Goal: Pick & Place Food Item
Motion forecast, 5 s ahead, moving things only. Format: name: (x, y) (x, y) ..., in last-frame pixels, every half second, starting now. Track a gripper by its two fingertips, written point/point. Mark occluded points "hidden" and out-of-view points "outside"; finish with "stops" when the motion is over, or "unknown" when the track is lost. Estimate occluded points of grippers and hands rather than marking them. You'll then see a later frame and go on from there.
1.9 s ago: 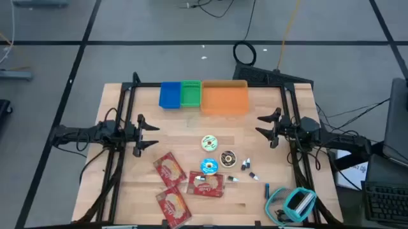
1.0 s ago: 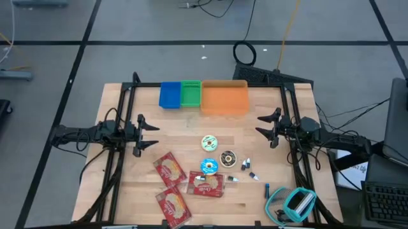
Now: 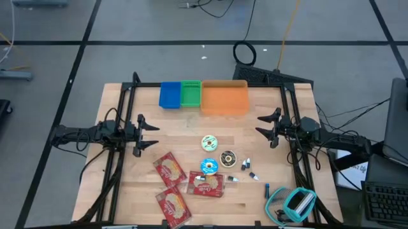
robot's right gripper: (256, 129)/(257, 120) (256, 129)/(257, 120) (256, 129)/(257, 120) (256, 129)/(257, 120) (256, 129)/(257, 120) (256, 129)/(257, 120) (256, 129)/(257, 120) (256, 129)/(257, 120) (256, 129)/(257, 119) (259, 121)/(260, 114) (261, 121)/(259, 116)

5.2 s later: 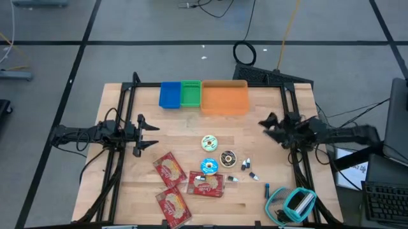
dark tube with blue cap: (267, 191) (267, 191) (267, 191) (267, 191) (267, 191) (267, 191) hidden hidden (225, 153) (224, 129) (221, 124)
robot's left gripper: (160, 130)/(159, 142) (160, 130)/(159, 142) (160, 130)/(159, 142) (160, 130)/(159, 142) (160, 130)/(159, 142) (160, 130)/(159, 142) (160, 130)/(159, 142) (160, 130)/(159, 142) (160, 130)/(159, 141) (158, 127)/(155, 137) (159, 118)/(160, 125)
robot's right gripper: (262, 132)/(258, 125) (240, 171)/(240, 161) (254, 201)/(259, 194) (261, 192)/(267, 187) (263, 194)/(269, 190) (264, 192)/(266, 190) (258, 186)/(260, 185) (235, 168)/(236, 166) (221, 151)/(221, 149) (220, 128)/(220, 126) (215, 123)/(216, 121)

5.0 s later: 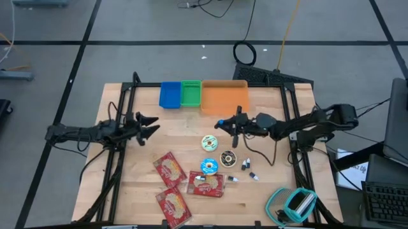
dark tube with blue cap: (221, 124) (204, 120) (199, 122) (198, 125) (198, 125) (198, 122) (192, 110) (180, 96) (172, 96) stops
robot's left gripper: (159, 118)/(160, 125) (167, 116)/(169, 124) (187, 119)/(190, 129) (200, 119)/(203, 130) (201, 123)/(202, 127) (200, 119)/(201, 123) (195, 109)/(196, 112) (177, 93)/(179, 94) (170, 93)/(172, 93) (169, 92)/(172, 93) (172, 90)/(176, 92)
robot's right gripper: (215, 123)/(216, 121) (198, 119)/(198, 117) (196, 121)/(196, 120) (195, 127)/(195, 125) (195, 127)/(195, 125) (196, 128)/(196, 122) (206, 128)/(206, 117) (220, 123)/(223, 114) stops

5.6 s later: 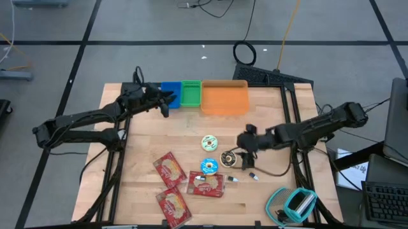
small purple bottle with white cap: (254, 176) hidden hidden hidden hidden hidden (221, 139) (218, 132) (216, 125) (215, 122) (215, 118)
robot's left gripper: (174, 91)/(177, 95) (177, 94)/(180, 98) (183, 96)/(186, 100) (185, 100)/(188, 103) (185, 100)/(188, 103) (186, 101)/(189, 105) (191, 114)/(193, 118) (200, 119)/(203, 124) (212, 121)/(216, 126) (215, 119)/(218, 122) (215, 117)/(216, 118)
robot's right gripper: (237, 154)/(238, 144) (252, 180)/(255, 170) (252, 181)/(255, 171) (254, 178)/(256, 171) (255, 176)/(255, 173) (245, 166)/(246, 163) (221, 139)/(221, 136) (212, 126)/(212, 123) (211, 123)/(212, 121) (213, 119)/(214, 116) (213, 120)/(214, 117)

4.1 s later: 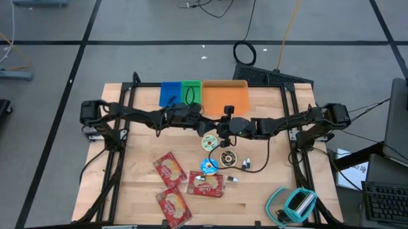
small purple bottle with white cap: (215, 124) (215, 121) (213, 116) (203, 107) (194, 98) (183, 98) (173, 99) stops
robot's left gripper: (214, 121)/(218, 126) (215, 118)/(218, 121) (215, 116)/(216, 118) (214, 111)/(214, 113) (193, 97)/(195, 99) (171, 96)/(173, 97) (170, 97)/(173, 98) (172, 99)/(174, 100) (173, 99)/(176, 101) (170, 98)/(178, 100) (170, 98)/(178, 100)
robot's right gripper: (211, 123)/(212, 120) (213, 119)/(214, 116) (213, 120)/(214, 117) (214, 121)/(216, 115) (225, 121)/(228, 112) (234, 115)/(238, 107) stops

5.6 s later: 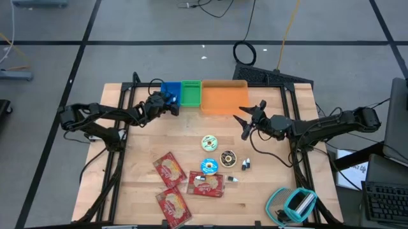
small teal bottle with white cap: (248, 163) (248, 163) (248, 163) (248, 163) hidden hidden hidden hidden hidden hidden (229, 113)
robot's right gripper: (234, 114)/(238, 107) (231, 123)/(234, 115) (247, 167)/(240, 158) (234, 167)/(235, 158) (248, 165)/(254, 161) (247, 165)/(254, 162) (248, 165)/(252, 162) (247, 157)/(249, 155) (240, 136)/(242, 133) (227, 123)/(228, 119) (227, 114)/(229, 111)

